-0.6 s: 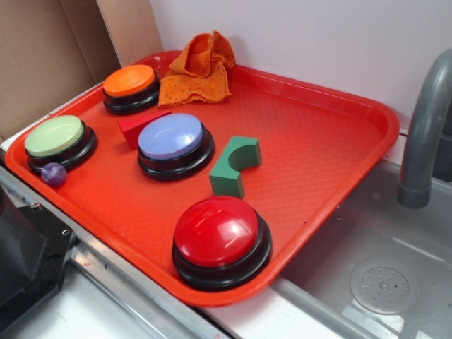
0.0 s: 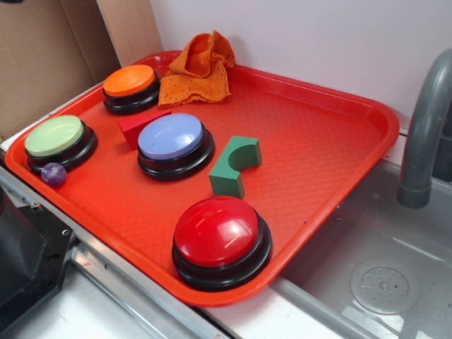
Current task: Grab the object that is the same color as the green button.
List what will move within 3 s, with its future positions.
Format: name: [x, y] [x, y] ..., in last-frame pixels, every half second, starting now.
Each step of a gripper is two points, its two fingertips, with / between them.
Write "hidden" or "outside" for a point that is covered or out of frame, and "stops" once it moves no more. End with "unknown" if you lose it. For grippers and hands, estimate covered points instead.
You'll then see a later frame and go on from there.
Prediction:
green arch block: [234, 165] [234, 165] [234, 165] [234, 165] [233, 166] [233, 168] [222, 165]
robot's right gripper: outside [50, 8]/[101, 2] [130, 57]/[199, 48] [177, 124]/[241, 109] [196, 168]/[256, 157] [213, 195]/[261, 184] [213, 181]/[250, 177]

